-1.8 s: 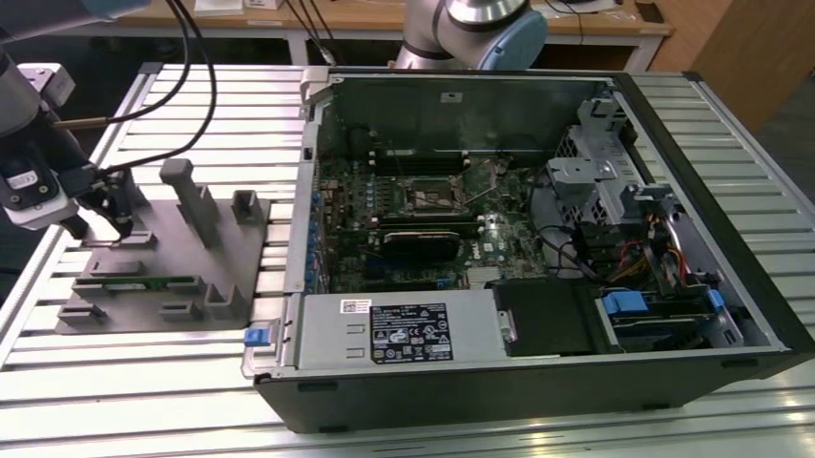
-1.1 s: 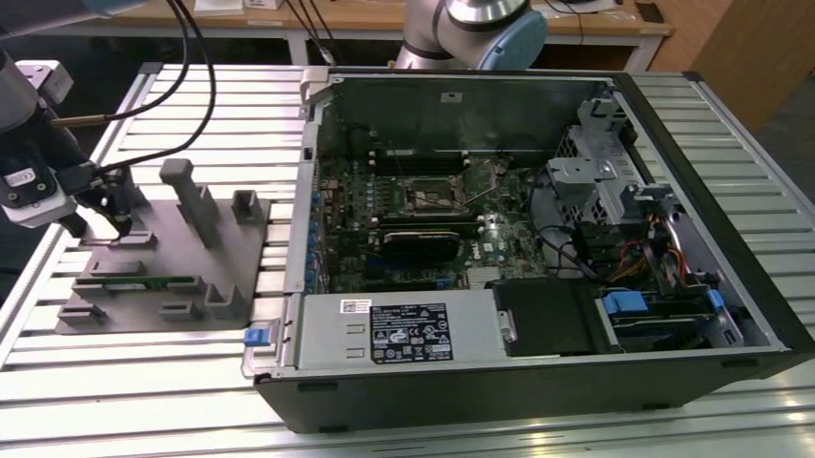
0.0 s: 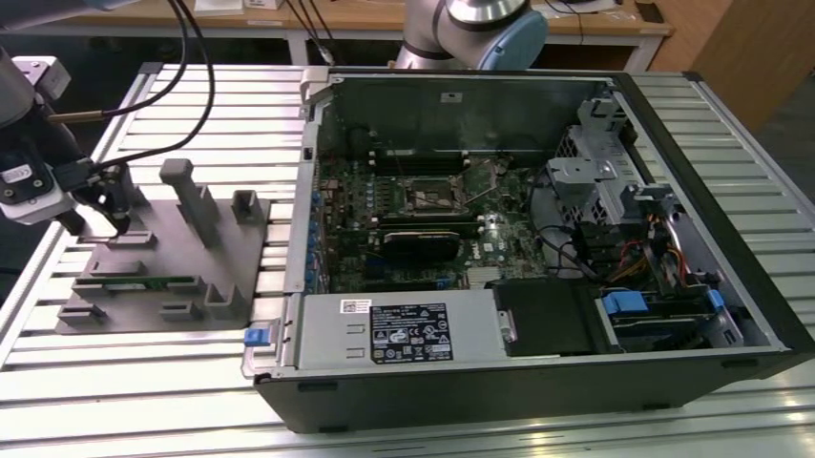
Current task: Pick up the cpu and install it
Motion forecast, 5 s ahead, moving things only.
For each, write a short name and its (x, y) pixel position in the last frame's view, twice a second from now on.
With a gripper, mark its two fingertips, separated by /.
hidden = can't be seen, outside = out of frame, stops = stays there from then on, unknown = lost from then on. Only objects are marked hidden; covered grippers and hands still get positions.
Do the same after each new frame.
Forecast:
silver square CPU: (98, 226) (97, 224) (96, 223) (95, 222) (94, 220) (92, 218) (91, 217) stops
gripper: (136, 239)/(99, 240) (135, 237)/(97, 239) (134, 236)/(97, 238) (133, 235)/(95, 237) (132, 234)/(94, 235) (131, 232)/(93, 234) (130, 231)/(92, 233) stops

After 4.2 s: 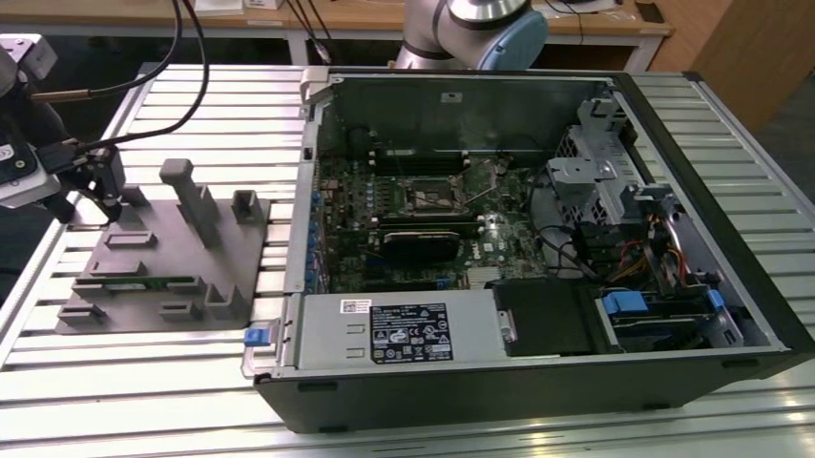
silver square CPU: (89, 214) (88, 212) (87, 211) (86, 209) (85, 207) (84, 206) (82, 204) (80, 201) (77, 198) (72, 194) (64, 185)
gripper: (128, 228)/(89, 230) (127, 227)/(88, 229) (126, 225)/(87, 227) (125, 224)/(86, 225) (124, 222)/(85, 224) (123, 221)/(84, 222) (122, 219)/(82, 221) (120, 217)/(80, 218) (117, 214)/(77, 215) (114, 209)/(73, 211) (112, 206)/(71, 208)

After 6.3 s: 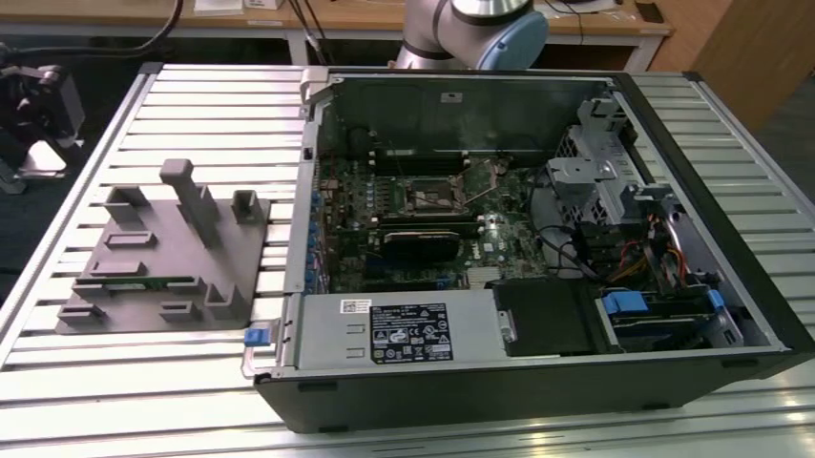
silver square CPU: (43, 162) (32, 143) (20, 124) (9, 105) (1, 89) (6, 84) (12, 79) (26, 78) (43, 79) (64, 80) (89, 81)
gripper: (91, 181)/(47, 182) (80, 166)/(33, 168) (67, 150)/(18, 152) (53, 133)/(2, 135) (38, 115)/outside (48, 111)/outside (70, 111)/(17, 112) (92, 110)/(40, 111) (103, 111)/(51, 111) (118, 111)/(67, 112) (139, 111)/(88, 112)

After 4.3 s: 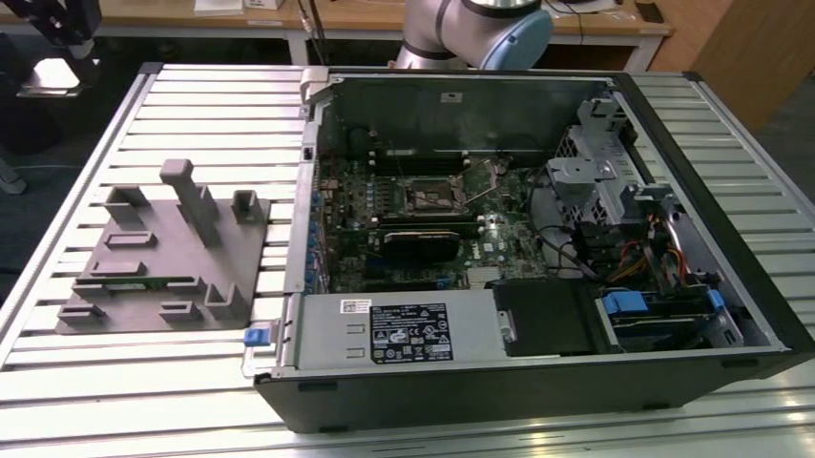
silver square CPU: (53, 79) (79, 80) (104, 82) (130, 84) (155, 86) (181, 89) (209, 90) (237, 91) (266, 91) (290, 92) (313, 91)
gripper: (110, 111)/(58, 112) (131, 111)/(79, 112) (155, 112)/(103, 112) (180, 113)/(130, 114) (204, 117)/(155, 117) (226, 119)/(177, 119) (250, 119)/(201, 120) (274, 119)/(226, 120) (298, 120)/(251, 120) (322, 120)/(275, 121) (345, 120)/(299, 121)

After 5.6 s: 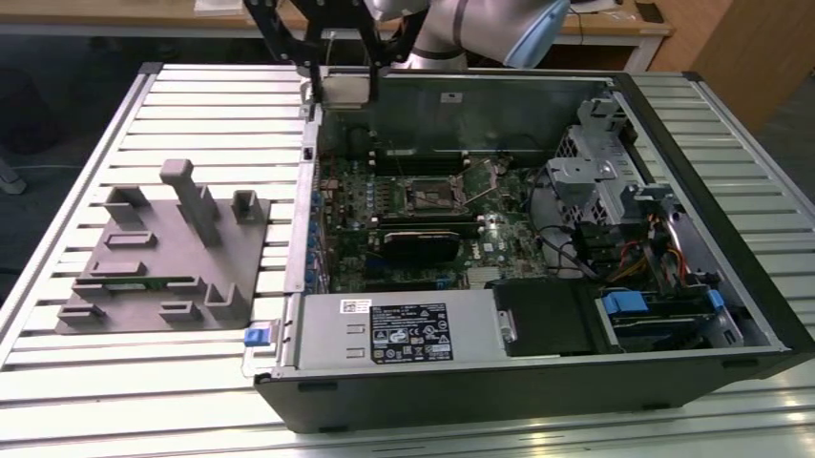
silver square CPU: (345, 90) (363, 90) (386, 88) (409, 87) (428, 85) (443, 84) (450, 84) (454, 85) stops
gripper: (370, 119)/(325, 119) (389, 117)/(345, 117) (408, 114)/(364, 115) (427, 112)/(385, 113) (446, 109)/(404, 110) (462, 107)/(421, 108) (471, 108)/(430, 108) (472, 109)/(431, 107) stops

